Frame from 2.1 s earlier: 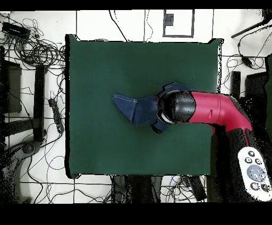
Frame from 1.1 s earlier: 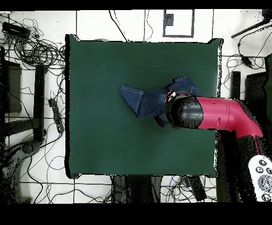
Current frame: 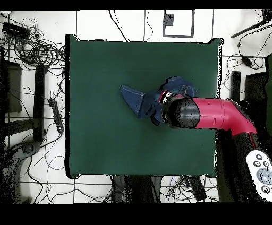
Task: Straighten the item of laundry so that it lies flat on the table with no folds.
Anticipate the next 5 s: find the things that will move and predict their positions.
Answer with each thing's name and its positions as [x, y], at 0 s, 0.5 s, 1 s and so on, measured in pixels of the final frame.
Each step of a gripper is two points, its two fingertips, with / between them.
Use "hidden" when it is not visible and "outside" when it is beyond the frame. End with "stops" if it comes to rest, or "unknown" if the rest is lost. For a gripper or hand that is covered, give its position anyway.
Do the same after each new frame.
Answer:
blue denim jeans: [162, 101] [162, 103] [162, 103] [160, 104] [160, 101] [161, 98] [161, 97] [160, 95] [157, 92] [156, 91] [156, 90]
gripper: [172, 99]/[173, 99] [168, 101]/[169, 102] [169, 102]/[169, 102] [171, 104]/[171, 104] [174, 99]/[174, 99] [175, 96]/[176, 96] [175, 95]/[176, 96] [174, 92]/[175, 93] [173, 90]/[173, 90] [173, 88]/[173, 89] [173, 87]/[173, 87]

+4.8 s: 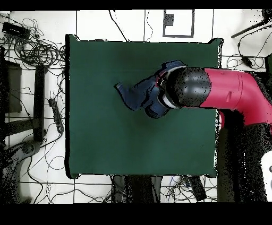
blue denim jeans: [156, 90] [156, 90] [159, 92] [162, 92] [163, 90] [164, 89] [164, 88] [163, 87] [161, 86] stops
gripper: [173, 87]/[174, 87] [173, 87]/[173, 88] [174, 89]/[175, 90] [176, 90]/[177, 90] [178, 87]/[179, 88] [180, 86]/[181, 86] [183, 84]/[183, 85] [182, 82]/[183, 82] stops

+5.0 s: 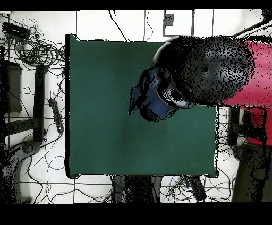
blue denim jeans: [161, 87] [162, 86] [162, 86] [153, 91] [150, 93] stops
gripper: [182, 82]/[183, 82] [185, 80]/[186, 81] [186, 80]/[187, 80] [182, 72]/[195, 82] [187, 68]/[200, 78] [184, 63]/[197, 74] [179, 62]/[191, 72] [175, 63]/[186, 72] [168, 63]/[178, 72] [164, 65]/[175, 73] [165, 66]/[175, 74]

